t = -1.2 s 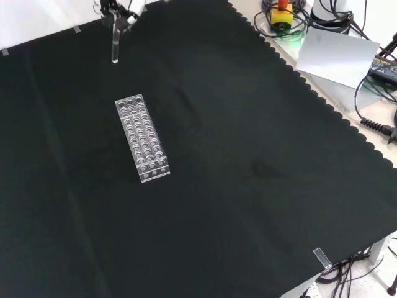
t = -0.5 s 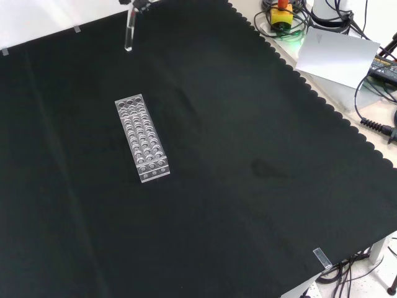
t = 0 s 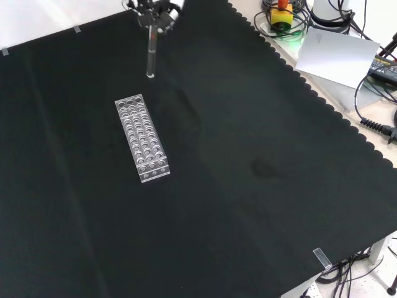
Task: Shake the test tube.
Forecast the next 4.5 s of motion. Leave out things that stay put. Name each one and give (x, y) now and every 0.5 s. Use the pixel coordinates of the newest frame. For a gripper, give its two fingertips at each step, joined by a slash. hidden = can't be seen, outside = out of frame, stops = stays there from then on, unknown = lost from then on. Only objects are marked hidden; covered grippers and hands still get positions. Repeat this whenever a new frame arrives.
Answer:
clear glass test tube: (152, 47) (165, 53) (157, 37) (151, 31) (145, 25) (151, 46) (154, 54) (147, 44) (139, 30) (132, 19)
robot gripper: (148, 21)/(158, 24) (161, 29)/(172, 30) (153, 16)/(162, 19) (146, 11)/(156, 14) (140, 5)/(149, 8) (147, 25)/(156, 27) (149, 32)/(159, 33) (143, 23)/(152, 25) (134, 11)/(144, 13) (127, 1)/(136, 4)

